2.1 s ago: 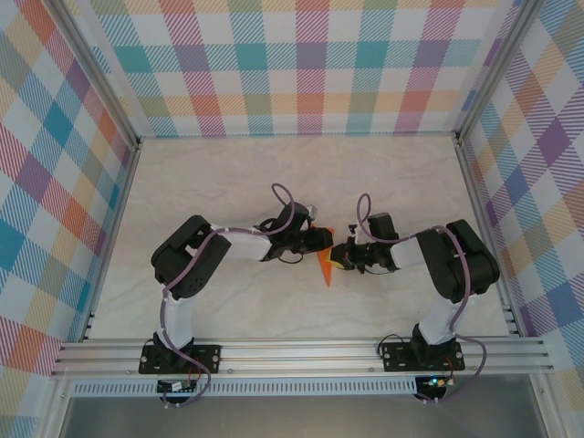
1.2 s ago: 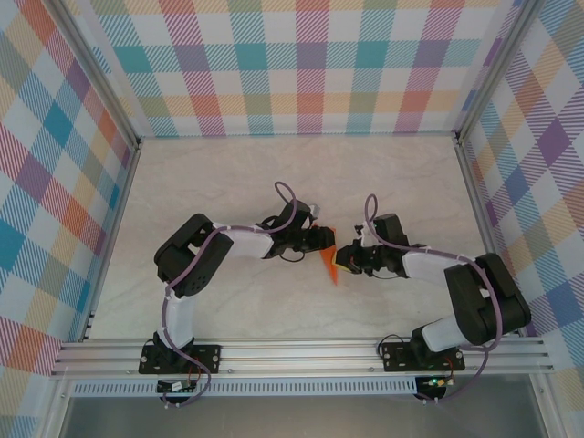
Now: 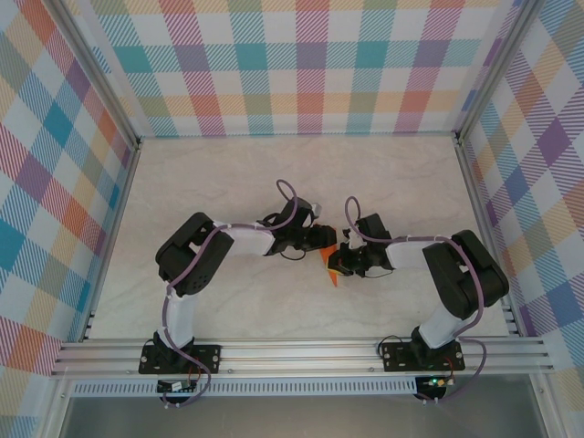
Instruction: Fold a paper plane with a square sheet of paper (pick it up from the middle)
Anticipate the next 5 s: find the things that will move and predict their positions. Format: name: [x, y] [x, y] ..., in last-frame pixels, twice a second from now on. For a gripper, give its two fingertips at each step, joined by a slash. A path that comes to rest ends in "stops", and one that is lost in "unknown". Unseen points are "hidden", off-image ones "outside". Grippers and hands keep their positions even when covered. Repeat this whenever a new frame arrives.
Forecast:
robot's left gripper: [325, 242]/[335, 239] [321, 241]/[331, 237] [324, 240]/[334, 236] [318, 226]/[327, 223] [307, 215]/[317, 212] [324, 233]/[332, 231] [325, 239]/[333, 238] stops
robot's right gripper: [327, 268]/[327, 268] [326, 268]/[326, 268] [326, 268]/[326, 268] [326, 269]/[326, 269] [326, 269]/[326, 269] [326, 269]/[326, 269] [328, 271]/[329, 271] [321, 257]/[321, 257] [324, 259]/[324, 259] [329, 274]/[330, 274] [334, 283]/[336, 284]

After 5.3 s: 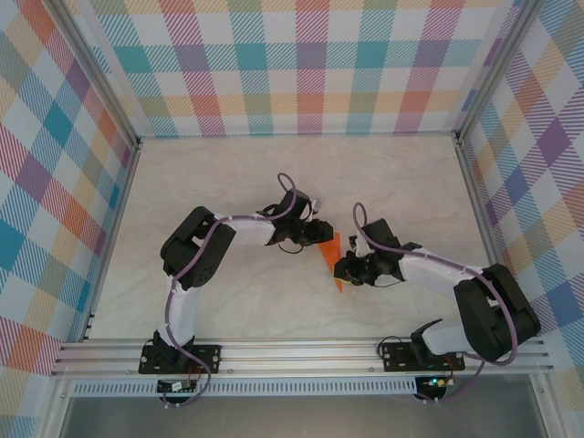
orange paper plane: [330, 253] [331, 253] [331, 254] [331, 253] [330, 254] [328, 258] [323, 260] stops
robot's left gripper: [325, 239]/[332, 237] [325, 239]/[332, 237] [325, 239]/[332, 237] [321, 233]/[331, 230] [311, 246]/[330, 241] [315, 255]/[326, 254] [305, 259]/[305, 259] [307, 256]/[307, 256] [307, 257]/[307, 257] stops
robot's right gripper: [333, 276]/[336, 278] [331, 275]/[334, 276] [334, 289]/[338, 291] [351, 269]/[356, 271] [348, 261]/[354, 264] [347, 257]/[355, 260] [336, 257]/[347, 262] [327, 265]/[340, 268] [319, 268]/[332, 270] [316, 273]/[329, 272] [320, 273]/[328, 272]

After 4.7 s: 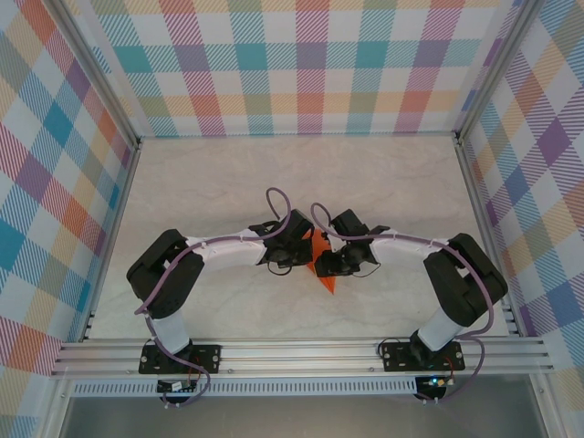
orange paper plane: [320, 259] [320, 259] [321, 254] [324, 243] stops
robot's left gripper: [306, 257]/[306, 257] [304, 259]/[304, 259] [287, 251]/[298, 248] [245, 257]/[258, 252] [241, 258]/[254, 252] [237, 257]/[252, 250] [196, 251]/[226, 238] [167, 253]/[201, 238] [157, 254]/[192, 239] [152, 245]/[185, 231] [178, 227]/[210, 223]
robot's right gripper: [317, 273]/[327, 272] [321, 272]/[326, 272] [330, 264]/[330, 264] [325, 253]/[326, 253] [322, 253]/[329, 252] [321, 230]/[338, 229] [391, 219]/[427, 225] [392, 230]/[425, 232] [386, 213]/[417, 213] [386, 211]/[416, 211] [392, 208]/[422, 210]

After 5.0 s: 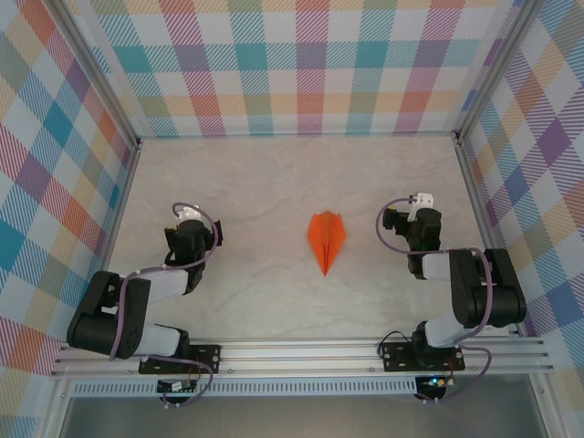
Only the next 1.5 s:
robot's left gripper: [178, 227]/[211, 222] [182, 218]/[213, 215] [189, 217]/[219, 215] [188, 216]/[218, 215]

